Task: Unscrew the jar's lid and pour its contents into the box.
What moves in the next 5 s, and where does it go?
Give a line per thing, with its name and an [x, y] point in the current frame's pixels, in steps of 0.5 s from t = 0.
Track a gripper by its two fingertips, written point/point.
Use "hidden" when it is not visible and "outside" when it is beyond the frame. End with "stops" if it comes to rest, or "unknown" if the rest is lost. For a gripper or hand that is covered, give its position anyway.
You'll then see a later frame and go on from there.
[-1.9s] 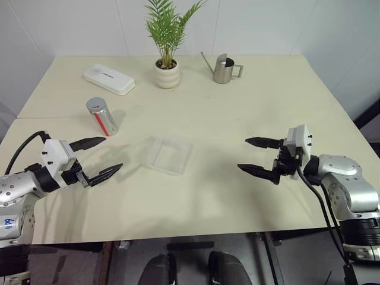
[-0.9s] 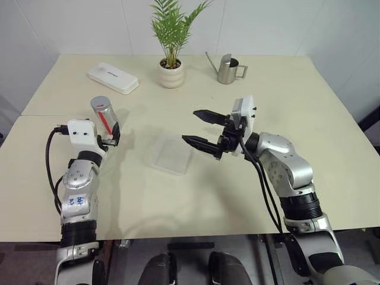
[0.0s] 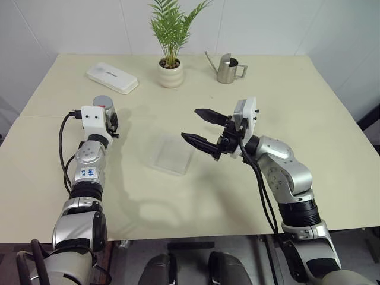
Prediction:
silver jar with red stripe: [107, 116] [134, 128] [155, 139] [161, 141] [170, 155] [172, 156] [168, 147] [167, 145] [167, 142] [165, 143] [163, 134]
gray lid with red arrow: [103, 102] [129, 115] [151, 126] [158, 128] [168, 142] [169, 141] [167, 133] [173, 130] [180, 128] [181, 130] [175, 118]
left gripper: [96, 111]/[115, 113] [129, 120]/[145, 133] [154, 132]/[167, 147] [161, 135]/[173, 150] [169, 146]/[180, 165] [171, 147]/[183, 166] [165, 139]/[178, 156] [164, 134]/[177, 152] [163, 130]/[175, 148] [163, 129]/[173, 146] [158, 120]/[170, 134]
right gripper: [194, 110]/[181, 134] [191, 95]/[176, 120] [168, 106]/[153, 131] [159, 114]/[147, 137] [159, 131]/[160, 156] [156, 122]/[163, 156] [159, 109]/[162, 144] [165, 108]/[166, 141] [172, 107]/[170, 138] [199, 94]/[192, 120] [195, 112]/[191, 125]

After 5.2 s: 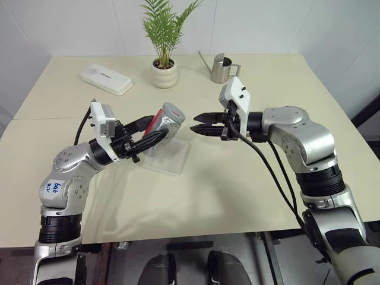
silver jar with red stripe: [161, 131] [166, 131] [173, 135] [170, 132] [167, 128] [169, 132] [172, 135] [169, 135] [167, 136] [171, 137] [172, 136]
gray lid with red arrow: [173, 113] [178, 113] [170, 120] [167, 116] [163, 112] [166, 116] [168, 119] [166, 120] [163, 120] [168, 121] [169, 120]
left gripper: [156, 116]/[169, 130] [161, 117]/[174, 132] [171, 127]/[183, 141] [168, 124]/[180, 138] [164, 121]/[176, 134] [167, 125]/[179, 138] [170, 128]/[181, 141] [167, 128]/[179, 142] [164, 129]/[176, 142] [168, 130]/[181, 143] [169, 128]/[181, 142]
right gripper: [194, 119]/[190, 128] [182, 113]/[182, 119] [175, 110]/[176, 115] [171, 104]/[169, 120] [166, 96]/[161, 127] [161, 98]/[155, 130] [165, 100]/[160, 130] [179, 99]/[176, 128] [185, 97]/[182, 125] [155, 100]/[150, 129] [159, 101]/[154, 129]

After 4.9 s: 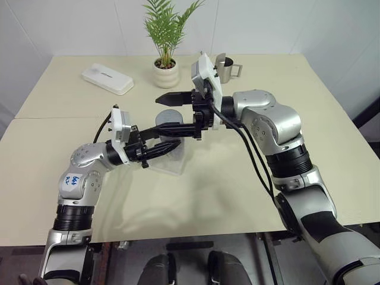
right gripper: [155, 101]/[149, 129] [176, 99]/[173, 125] [198, 98]/[197, 121] [160, 98]/[157, 124] [161, 99]/[157, 126] [178, 94]/[175, 119] [193, 84]/[190, 106] [157, 100]/[153, 129] [169, 99]/[166, 126] [176, 100]/[174, 128] [174, 100]/[173, 129]

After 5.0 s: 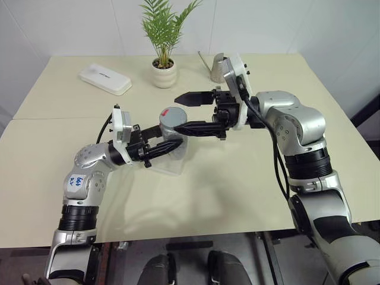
silver jar with red stripe: [175, 135] [175, 135] [173, 134] [171, 137] [169, 134] [163, 132] [147, 128] [144, 117] [151, 112] [146, 115] [121, 106]
gray lid with red arrow: [173, 118] [173, 118] [172, 113] [228, 108] [249, 150] [243, 165] [241, 165] [242, 166] [242, 164] stops
left gripper: [172, 127]/[183, 140] [172, 127]/[183, 140] [170, 126]/[182, 139] [167, 129]/[179, 141] [166, 126]/[177, 138] [160, 125]/[171, 136] [144, 121]/[155, 132] [142, 112]/[153, 118] [149, 109]/[160, 110] [142, 111]/[154, 117] [109, 99]/[126, 109]
right gripper: [174, 100]/[173, 129] [164, 103]/[163, 132] [162, 104]/[161, 121] [224, 100]/[216, 112] [246, 144]/[239, 152] [254, 140]/[239, 151] [216, 126]/[208, 150] [210, 128]/[203, 153] [215, 129]/[206, 151] [213, 128]/[204, 150] [212, 130]/[203, 153]

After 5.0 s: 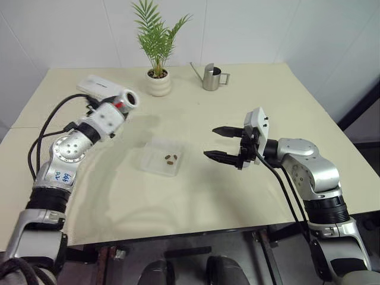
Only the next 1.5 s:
silver jar with red stripe: [121, 106] [81, 125] [68, 142] [65, 146]
left gripper: [109, 99]/[126, 109] [70, 120]/[89, 121] [57, 137]/[77, 137] [41, 159]/[69, 156]
right gripper: [212, 130]/[203, 153] [209, 124]/[201, 150] [199, 120]/[191, 146] [199, 122]/[192, 148]

